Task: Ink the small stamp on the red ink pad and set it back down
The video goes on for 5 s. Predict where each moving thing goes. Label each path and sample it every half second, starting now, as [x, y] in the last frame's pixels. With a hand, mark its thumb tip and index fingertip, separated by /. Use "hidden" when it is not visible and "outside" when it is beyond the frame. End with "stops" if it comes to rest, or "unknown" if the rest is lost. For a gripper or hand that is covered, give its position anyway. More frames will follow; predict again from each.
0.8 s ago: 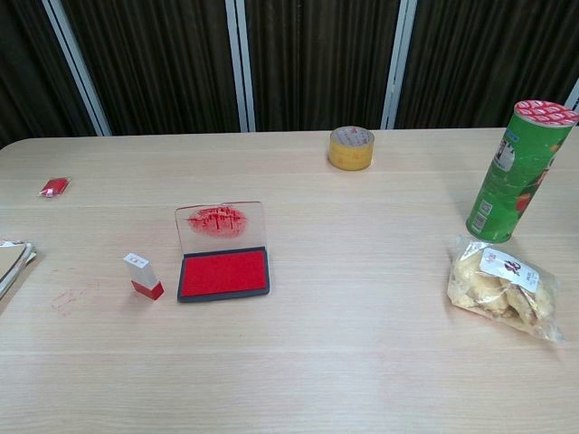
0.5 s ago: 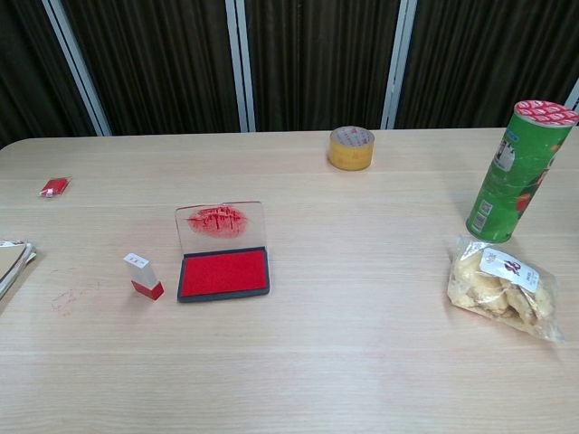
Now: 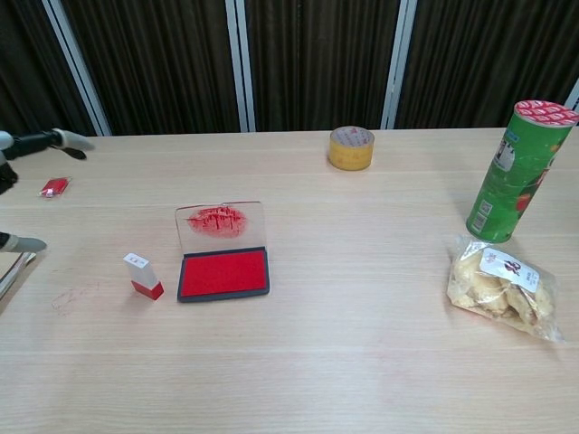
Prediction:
small white and red stamp: [144, 277] [144, 277] [144, 277] [144, 277] [145, 277] [149, 270] [176, 256] [200, 248] [210, 258] stops
five-fingered robot hand: [44, 245]/[93, 147] [94, 268]/[129, 222] [121, 269]/[151, 235] [136, 274]/[157, 251] [138, 272]/[148, 259] [142, 269]/[149, 256] [173, 253]/[178, 239] [199, 243]/[204, 229] [210, 253]/[215, 239] [212, 257]/[215, 242] [213, 259]/[216, 244]

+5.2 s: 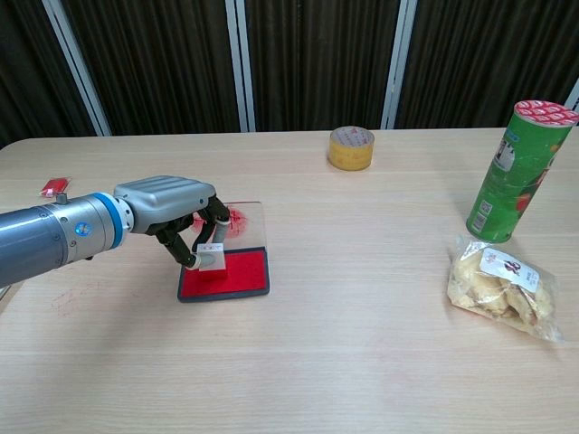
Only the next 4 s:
small white and red stamp: [212, 262] [211, 256] [173, 251] [154, 260] [151, 273] [148, 272] [142, 277] [133, 286] [130, 288]
five-fingered robot hand: [214, 259]/[217, 245] [211, 252]/[214, 239] [170, 245]/[173, 232] [150, 254]/[153, 241] [148, 267]/[152, 254] [145, 259]/[155, 250] [144, 255]/[157, 258] [117, 245]/[132, 246] [36, 203]/[63, 116]

